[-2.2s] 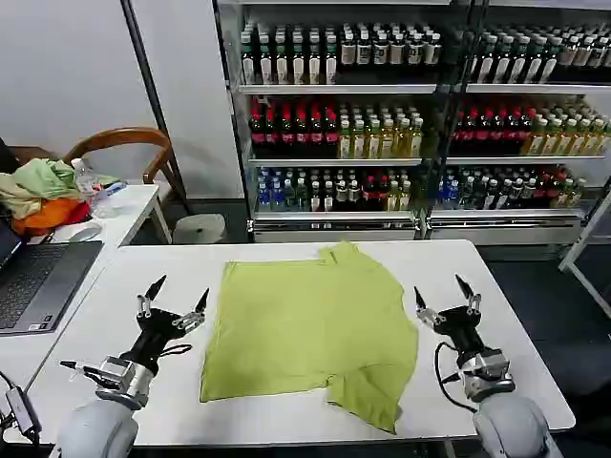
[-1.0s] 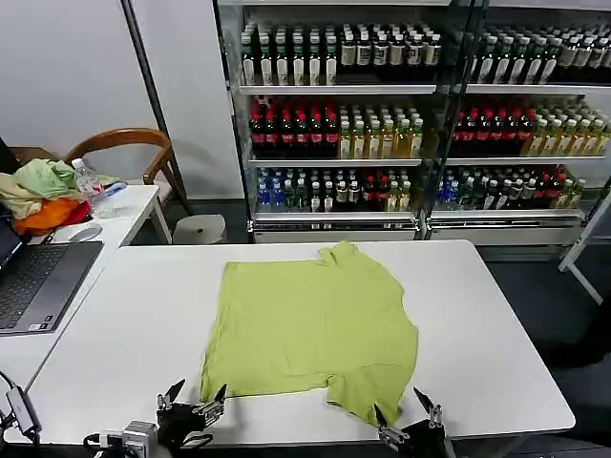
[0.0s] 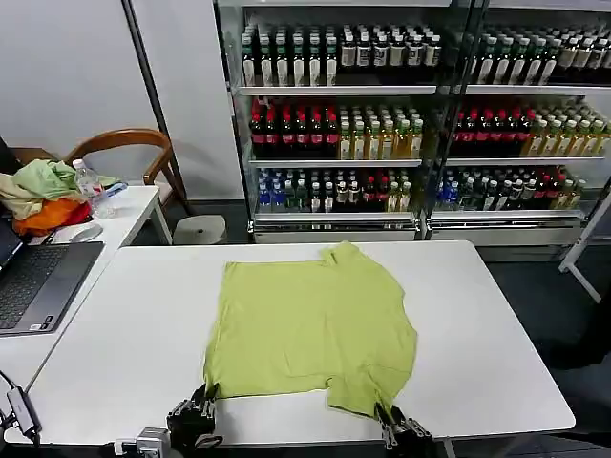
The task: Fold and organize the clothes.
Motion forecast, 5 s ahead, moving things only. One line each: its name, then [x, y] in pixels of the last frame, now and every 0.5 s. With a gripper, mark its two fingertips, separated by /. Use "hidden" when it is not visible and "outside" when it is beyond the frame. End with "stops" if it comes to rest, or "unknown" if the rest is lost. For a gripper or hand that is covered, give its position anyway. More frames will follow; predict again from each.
robot's left gripper: [212, 387]/[214, 387] [217, 374]/[219, 374] [212, 366]/[214, 366] [206, 391]/[208, 391] [200, 393]/[201, 393] [215, 350]/[216, 350] [217, 332]/[218, 333] [209, 327]/[239, 332] [194, 325]/[224, 329] [203, 343]/[234, 346] [217, 351]/[219, 351]
robot's right gripper: [382, 409]/[382, 409] [388, 386]/[388, 386] [394, 379]/[394, 379] [400, 404]/[400, 404] [406, 387]/[406, 387] [394, 342]/[394, 342] [389, 333]/[389, 333] [370, 337]/[400, 330] [381, 337]/[411, 331] [399, 361]/[415, 358] [409, 366]/[409, 366]

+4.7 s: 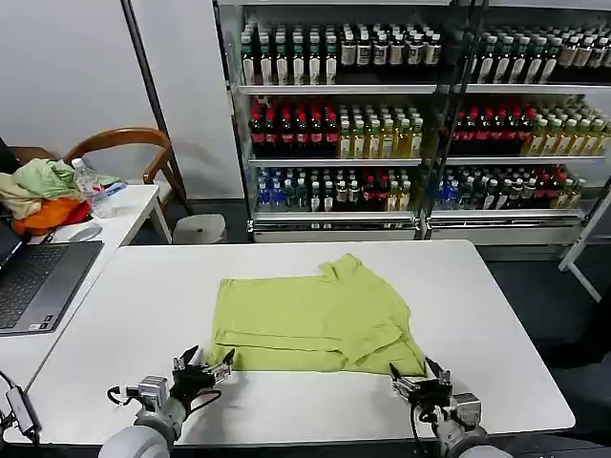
lime green T-shirt: [314, 323] [316, 323] [319, 330] [312, 347] [308, 360] stops
robot's left gripper: [217, 346]/[219, 346] [221, 355]/[222, 355] [222, 367]/[223, 367] [202, 391]/[213, 393] [183, 383]/[218, 393] [190, 355]/[224, 363] [188, 324]/[219, 330] [194, 308]/[223, 313] [194, 299]/[222, 304] [212, 304]/[214, 305] [218, 308]/[219, 308]
robot's right gripper: [409, 365]/[409, 365] [408, 367]/[408, 367] [411, 375]/[411, 375] [409, 399]/[411, 399] [402, 407]/[438, 397] [401, 350]/[436, 342] [369, 298]/[400, 291] [348, 278]/[375, 273] [334, 280]/[360, 276] [343, 283]/[343, 283] [341, 283]/[341, 283]

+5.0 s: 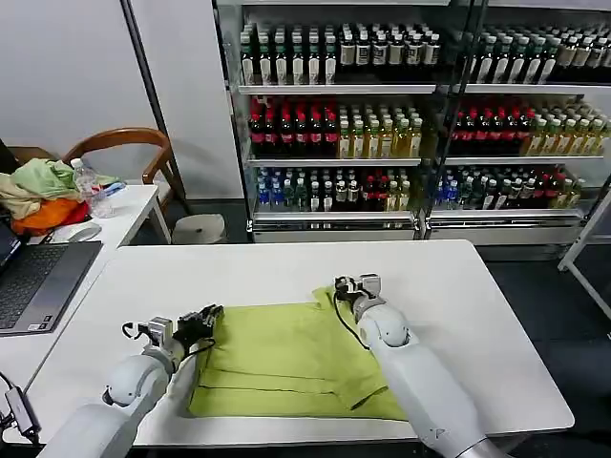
lime green T-shirt: [307, 360] [306, 360] [306, 362] [306, 367] [305, 372] [305, 377] [305, 377] [305, 377] [305, 377] [306, 377] [301, 376]
robot's left gripper: [218, 308]/[219, 308] [217, 305]/[218, 305] [216, 310]/[218, 310] [217, 330]/[218, 331] [215, 343]/[216, 344] [212, 346]/[214, 346] [200, 345]/[230, 354] [187, 350]/[221, 351] [198, 360]/[200, 360] [207, 366]/[208, 365] [207, 358]/[207, 358]
robot's right gripper: [341, 283]/[341, 283] [342, 279]/[342, 279] [355, 293]/[355, 293] [363, 318]/[363, 318] [372, 327]/[372, 327] [375, 339]/[375, 339] [364, 356]/[396, 347] [387, 351]/[421, 342] [395, 353]/[430, 345] [400, 353]/[435, 345] [404, 349]/[439, 341]

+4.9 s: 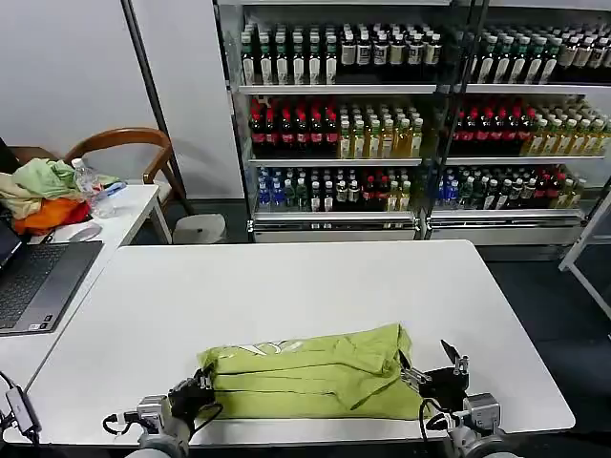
lime green T-shirt: [306, 377] [277, 373] [248, 369] [242, 367] [249, 367] [250, 368] [250, 368] [250, 368] [251, 368] [253, 368] [220, 367]
robot's left gripper: [210, 363]/[210, 363] [165, 346]/[166, 346] [106, 322]/[109, 322] [198, 322]/[200, 322] [254, 327]/[256, 327] [265, 331]/[297, 333] [211, 320]/[245, 321] [184, 350]/[217, 349] [203, 358]/[205, 358] [213, 356]/[214, 356] [193, 340]/[195, 340]
robot's right gripper: [402, 350]/[438, 342] [409, 343]/[445, 336] [416, 342]/[452, 334] [425, 343]/[462, 336] [435, 345]/[473, 338] [435, 344]/[473, 337] [427, 338]/[464, 331] [428, 338]/[465, 331] [427, 337]/[464, 330] [424, 337]/[461, 330] [423, 333]/[460, 325]

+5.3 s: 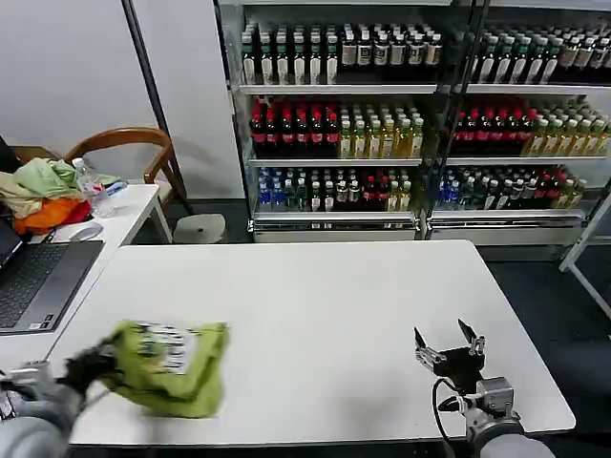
lime green T-shirt: [169, 367] [129, 353] [226, 356] [277, 356] [291, 361] [291, 361] [291, 361] [298, 352] [310, 339] [330, 328] [335, 327]
robot's left gripper: [121, 332]/[123, 332] [134, 308]/[136, 308] [276, 335]/[278, 335] [306, 316]/[339, 322] [258, 296]/[292, 301] [178, 297]/[215, 302] [161, 303]/[199, 306] [159, 307]/[197, 310] [157, 309]/[196, 311] [159, 310]/[197, 313] [161, 312]/[199, 315]
robot's right gripper: [417, 329]/[454, 322] [425, 332]/[462, 324] [435, 330]/[473, 323] [439, 324]/[477, 317] [400, 324]/[435, 317] [336, 327]/[365, 323] [326, 335]/[326, 335] [323, 339]/[323, 339] [335, 309]/[335, 309] [365, 302]/[365, 302] [357, 303]/[385, 300]

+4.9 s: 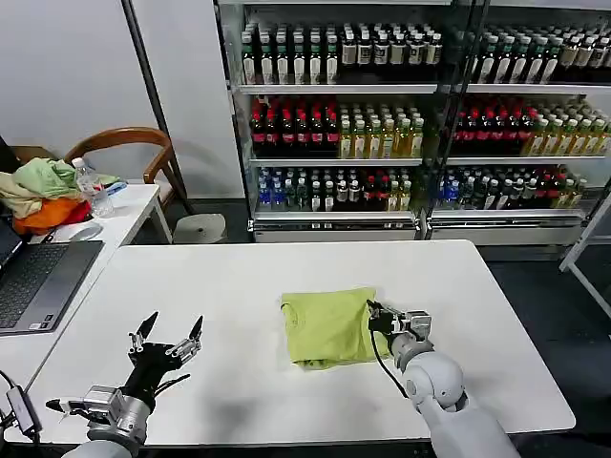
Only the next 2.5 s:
robot's left gripper: [161, 312]/[199, 315] [169, 307]/[206, 311] [173, 291]/[210, 298] [182, 273]/[217, 283] [181, 266]/[215, 276] [177, 267]/[212, 278]
robot's right gripper: [355, 304]/[383, 301] [373, 301]/[402, 296] [402, 279]/[433, 273] [429, 262]/[462, 255] [434, 258]/[467, 251] [435, 262]/[468, 253]

